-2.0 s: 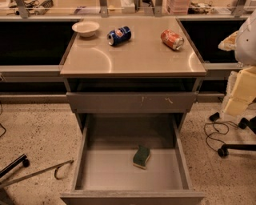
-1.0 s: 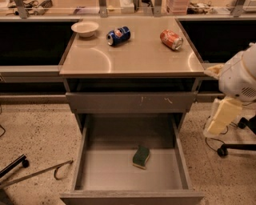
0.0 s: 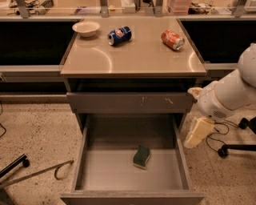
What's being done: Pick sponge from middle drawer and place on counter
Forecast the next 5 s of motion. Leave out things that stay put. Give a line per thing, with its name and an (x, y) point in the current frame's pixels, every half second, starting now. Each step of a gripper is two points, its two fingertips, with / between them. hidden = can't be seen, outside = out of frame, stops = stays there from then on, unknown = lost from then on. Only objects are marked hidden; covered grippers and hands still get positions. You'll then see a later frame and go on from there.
robot gripper with cream fingers: (187, 146)/(188, 91) (178, 152)/(182, 103) (168, 159)/(175, 116) (159, 165)/(168, 126) (151, 168)/(159, 130) (143, 171)/(150, 134) (136, 174)/(145, 138) (134, 171)/(147, 137) (134, 170)/(149, 139) (136, 171)/(149, 141) (136, 173)/(149, 143)

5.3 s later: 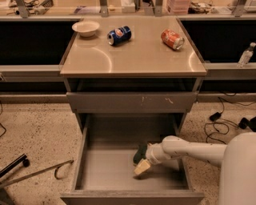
green and yellow sponge: (142, 157) (142, 157) (141, 157) (141, 156) (138, 154) (133, 151) (131, 150) (129, 143) (124, 126) (114, 102) (111, 94)
robot gripper with cream fingers: (136, 173)/(148, 144) (134, 173)/(148, 145) (134, 170)/(146, 145) (134, 167)/(145, 146) (132, 165)/(141, 144) (128, 163)/(135, 140) (127, 162)/(133, 139) (125, 156)/(131, 130) (120, 141)/(125, 111) (111, 120)/(113, 84) (109, 113)/(110, 76)

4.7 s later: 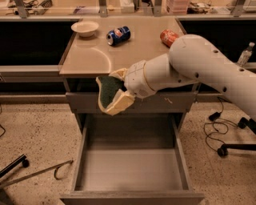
green and yellow sponge: (110, 94) (112, 86) (113, 62) (117, 39) (121, 32) (124, 34) (126, 42) (127, 48) (127, 53) (127, 56) (127, 58)
robot gripper with cream fingers: (108, 113)/(110, 76) (109, 105)/(111, 68) (110, 81)/(112, 45) (112, 57)/(118, 22) (115, 49)/(124, 18) (117, 48)/(127, 21) (120, 55)/(130, 31) (121, 60)/(131, 39) (120, 64)/(131, 44) (120, 66)/(131, 47) (120, 68)/(131, 48)

